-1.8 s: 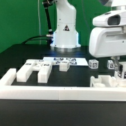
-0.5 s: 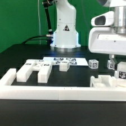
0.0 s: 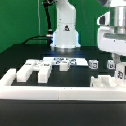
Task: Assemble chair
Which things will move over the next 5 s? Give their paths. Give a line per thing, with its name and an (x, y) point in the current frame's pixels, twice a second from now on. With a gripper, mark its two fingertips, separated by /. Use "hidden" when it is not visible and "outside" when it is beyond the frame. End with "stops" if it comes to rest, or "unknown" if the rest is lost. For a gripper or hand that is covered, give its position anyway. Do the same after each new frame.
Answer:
gripper: (120, 70)/outside (118, 69)/outside (117, 69)/outside (117, 70)/outside (116, 71)/outside (115, 72)/outside (120, 72)/outside (119, 72)/outside (119, 71)/outside (120, 71)/outside (115, 70)/outside

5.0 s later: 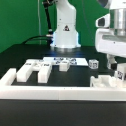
gripper: (115, 70)/outside (114, 71)/outside (114, 72)/outside (114, 73)/outside (119, 72)/outside (119, 72)/outside (121, 72)/outside (123, 71)/outside (124, 71)/outside (119, 69)/outside (116, 70)/outside

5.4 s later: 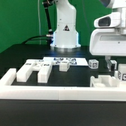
gripper: (115, 71)/outside (117, 72)/outside (120, 72)/outside (119, 71)/outside (120, 71)/outside (122, 71)/outside (120, 70)/outside (117, 70)/outside (116, 72)/outside (115, 73)/outside (119, 73)/outside

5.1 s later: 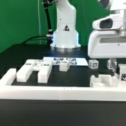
white chair leg: (123, 76) (118, 76) (116, 76) stops
white chair seat: (108, 83) (105, 82) (103, 82) stops
gripper: (119, 73)/outside (112, 72)/(123, 73) (106, 70)/outside (106, 64)/outside (105, 63)/outside (92, 60)/(113, 61) (68, 61)/(89, 62) (57, 63)/(77, 63) (56, 60)/(74, 61) (55, 59)/(73, 60) (54, 60)/(71, 61)

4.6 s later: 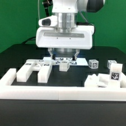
white chair leg: (65, 66) (65, 66) (65, 66) (65, 66) (65, 66) (65, 66) (65, 66) (65, 66) (68, 63) (72, 57) (73, 54)
gripper: (55, 59)/(72, 60) (54, 60)/(72, 60) (58, 60)/(75, 60) (57, 61)/(74, 61) (57, 62)/(73, 62) (57, 64)/(73, 65) (57, 66)/(72, 66) (61, 66)/(68, 66) (64, 62)/(72, 62) (68, 57)/(76, 57) (69, 53)/(77, 53)

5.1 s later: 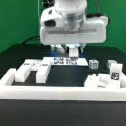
white chair leg: (74, 54) (71, 57) (70, 58) (73, 59) (80, 59) (88, 59) (92, 60) (96, 61) (96, 64) (95, 66) (94, 68)
gripper: (69, 52)/(78, 51) (67, 54)/(76, 53) (67, 51)/(77, 51) (70, 51)/(79, 51) (78, 50)/(88, 50) (84, 52)/(95, 52) (84, 52)/(95, 52) (92, 54)/(103, 54) (91, 58)/(101, 58) (90, 60)/(100, 60) (90, 59)/(100, 60)

